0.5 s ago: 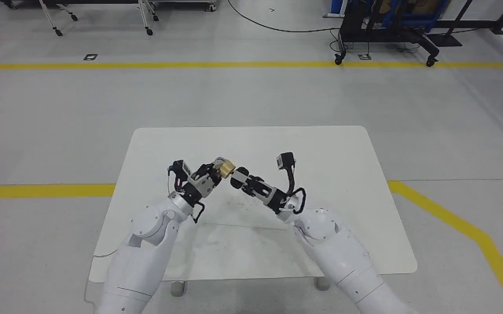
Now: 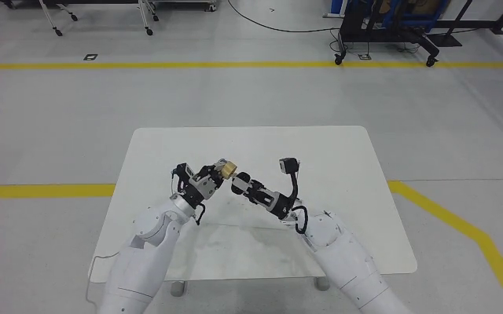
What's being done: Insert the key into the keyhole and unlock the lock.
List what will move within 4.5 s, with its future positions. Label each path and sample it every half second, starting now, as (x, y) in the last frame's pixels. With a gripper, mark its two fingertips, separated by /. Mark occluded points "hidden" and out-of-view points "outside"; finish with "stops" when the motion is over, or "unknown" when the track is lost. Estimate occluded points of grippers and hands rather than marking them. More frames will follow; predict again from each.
brass padlock: (226, 168) (223, 165) (221, 162) (221, 163) (222, 164) (225, 166) (228, 167) (231, 173) (247, 190) (251, 189)
small silver key: (234, 175) (232, 173) (230, 170) (230, 171) (231, 173) (234, 175) (238, 174) (241, 181) (253, 198) (253, 199)
robot's left gripper: (229, 160)/(229, 160) (232, 163)/(232, 163) (222, 153)/(221, 152) (221, 152)/(221, 152) (223, 154)/(223, 154) (225, 156)/(225, 156) (226, 156)/(226, 156) (226, 157)/(226, 157) (244, 185)/(244, 185) (220, 175)/(236, 167)
robot's right gripper: (232, 179)/(232, 179) (231, 177)/(231, 177) (232, 179)/(235, 175) (235, 172)/(235, 172) (235, 171)/(235, 172) (234, 173)/(234, 173) (244, 169)/(243, 170) (260, 160)/(242, 175) (295, 154)/(268, 168) (311, 145)/(281, 158)

